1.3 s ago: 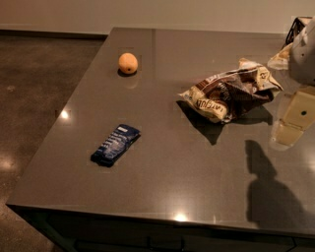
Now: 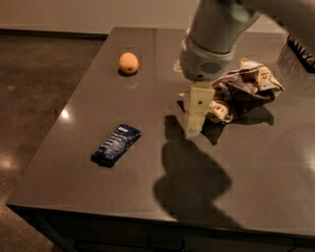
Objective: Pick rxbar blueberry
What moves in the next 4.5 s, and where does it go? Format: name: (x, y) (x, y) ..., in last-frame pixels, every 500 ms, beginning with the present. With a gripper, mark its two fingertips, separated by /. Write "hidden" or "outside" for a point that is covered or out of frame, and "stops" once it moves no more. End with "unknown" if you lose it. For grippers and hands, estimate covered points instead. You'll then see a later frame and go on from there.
dark blue rxbar wrapper: (116, 145) (116, 145) (116, 145) (116, 145) (116, 145) (112, 151) (110, 156) (120, 143) (125, 127) (125, 115)
robot gripper: (192, 134)/(176, 68) (175, 147)/(160, 83) (157, 160)/(145, 97) (147, 168)/(135, 108) (135, 170)/(125, 112) (130, 165)/(123, 128) (125, 157)/(121, 140) (135, 144)/(132, 128) (141, 128)/(137, 113) (142, 117)/(139, 102)

